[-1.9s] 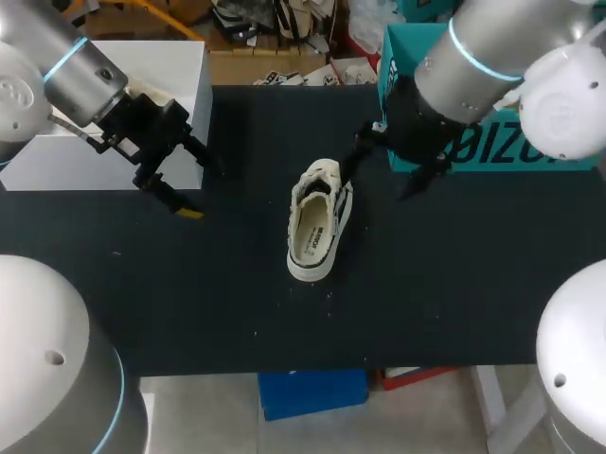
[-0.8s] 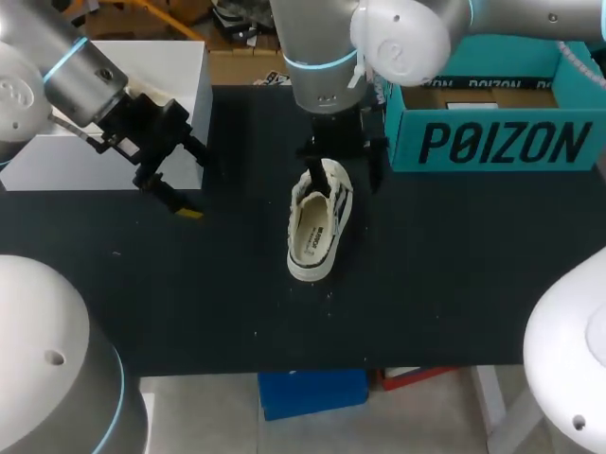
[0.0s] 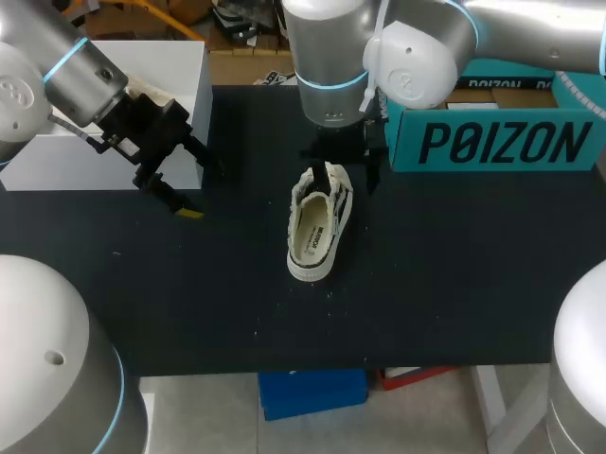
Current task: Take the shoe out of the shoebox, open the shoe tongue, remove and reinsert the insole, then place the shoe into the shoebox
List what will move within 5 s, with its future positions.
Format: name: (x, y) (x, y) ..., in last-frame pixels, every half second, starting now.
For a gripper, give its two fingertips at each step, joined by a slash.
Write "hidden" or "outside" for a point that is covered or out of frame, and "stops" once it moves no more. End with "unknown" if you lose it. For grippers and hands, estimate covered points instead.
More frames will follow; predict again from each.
black and cream canvas sneaker: (319, 220) (319, 220) (319, 220) (318, 220) (316, 221) (312, 219) (322, 186) (341, 133) (363, 105) (388, 93) (413, 81)
robot's right gripper: (331, 192)/(366, 192) (329, 197)/(363, 197) (331, 206)/(361, 206) (327, 217)/(354, 217) (337, 218)/(338, 218) (337, 218)/(338, 218) (340, 188)/(341, 188) (360, 128)/(361, 128) (405, 80)/(406, 80) (405, 79)/(406, 78) (416, 70)/(416, 69)

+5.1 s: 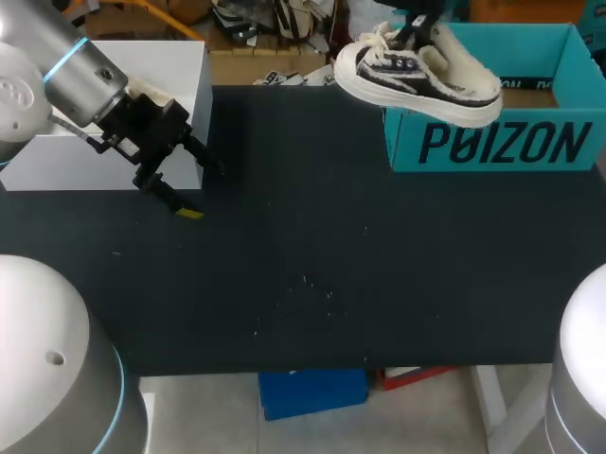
black and cream canvas sneaker: (419, 78) (472, 61) (502, 50) (502, 51) (500, 60) (491, 75) (489, 89) (487, 99) (485, 107) (483, 115) (482, 121)
robot's right gripper: (428, 63)/(428, 62) (488, 43)/(488, 42) (497, 37)/(497, 36) (496, 40)/(496, 39) (494, 46)/(494, 46) (484, 69)/(484, 68) (484, 80)/(484, 80) (480, 93)/(480, 92) (476, 99)/(476, 98) (476, 108)/(476, 101) (489, 94)/(488, 67)

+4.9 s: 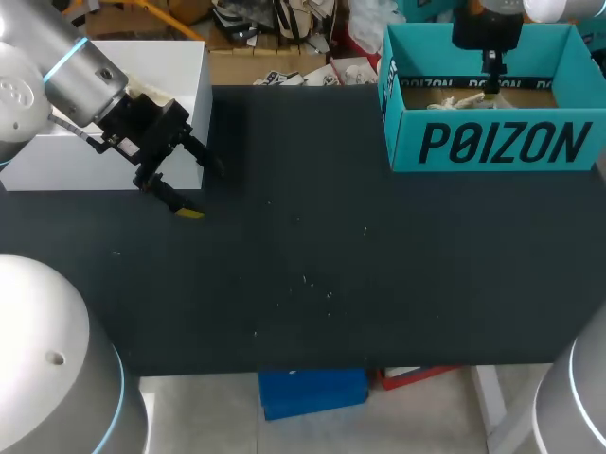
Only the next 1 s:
robot's right gripper: (485, 99)/(485, 76) (488, 73)/(490, 45) (448, 74)/(455, 44)

